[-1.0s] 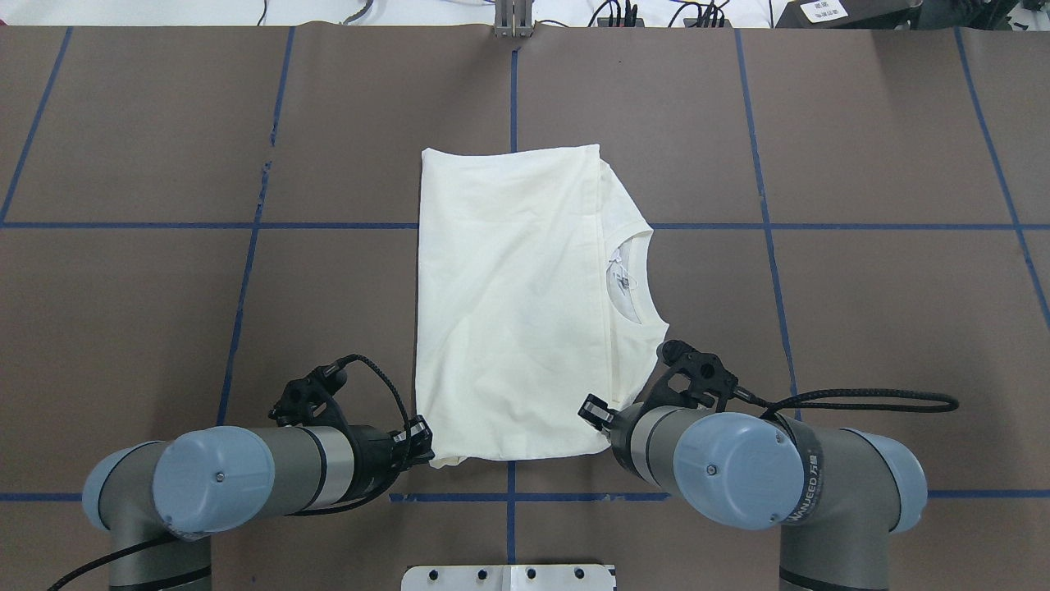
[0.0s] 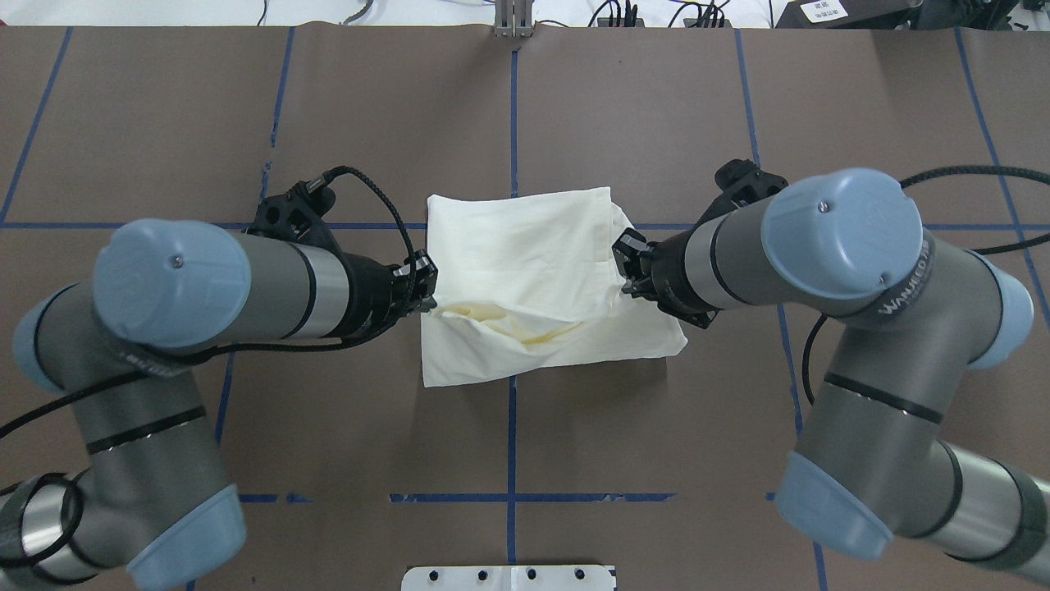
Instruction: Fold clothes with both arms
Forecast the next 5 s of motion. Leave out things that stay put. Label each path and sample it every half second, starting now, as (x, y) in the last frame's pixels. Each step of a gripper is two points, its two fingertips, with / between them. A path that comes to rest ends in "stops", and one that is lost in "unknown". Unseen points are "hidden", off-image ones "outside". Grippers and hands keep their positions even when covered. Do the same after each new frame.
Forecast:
white T-shirt: (538, 289) (542, 278) (544, 269) (543, 267) (543, 266) (543, 266) (543, 267) (543, 269) (543, 268) (545, 266) (528, 262)
robot's left gripper: (429, 301)/(431, 300) (433, 232)/(434, 231) (428, 185)/(431, 183) (389, 175)/(411, 162) (415, 243)/(415, 243) (452, 267)/(452, 267) (450, 326)/(450, 326) (445, 375)/(445, 375) (457, 311)/(458, 311) (479, 285)/(480, 284) (448, 282)/(449, 282)
robot's right gripper: (629, 287)/(631, 288) (618, 225)/(619, 226) (612, 216)/(613, 217) (608, 214)/(609, 215) (607, 211)/(609, 212) (607, 208)/(608, 209) (606, 207)/(607, 208) (606, 205)/(607, 206) (600, 196)/(606, 200) (596, 153)/(633, 179) (580, 158)/(631, 194)

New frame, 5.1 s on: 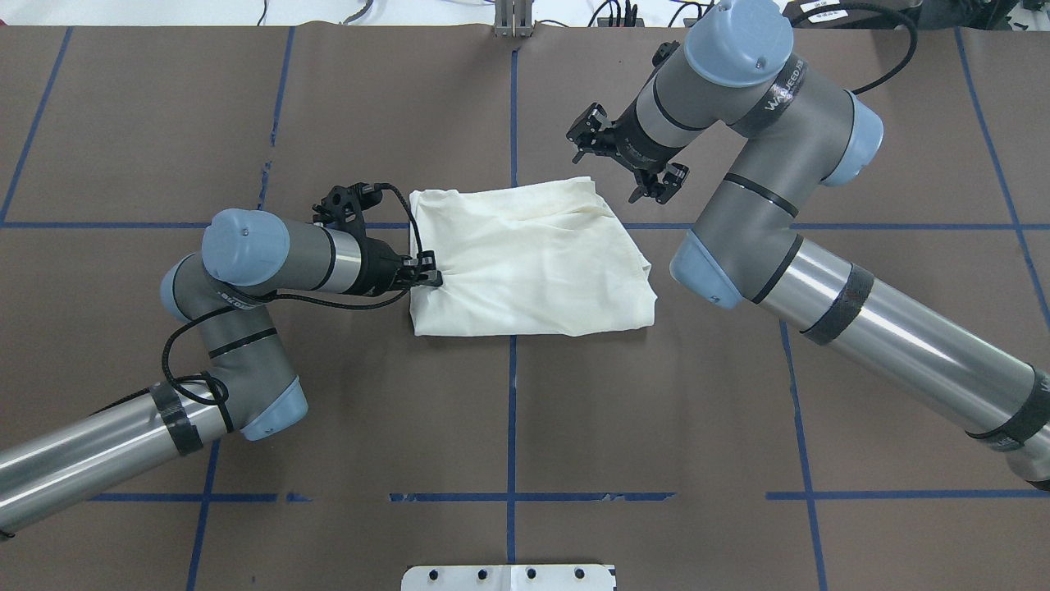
robot's left gripper: (440, 280)/(441, 280) (405, 259)/(406, 259) (291, 216)/(291, 216) (30, 161)/(30, 161) outside outside outside outside outside stops
robot's right gripper: (579, 160)/(630, 196) (592, 171)/(644, 206) (686, 174)/(740, 207) (912, 148)/(975, 163) outside outside outside outside outside outside outside

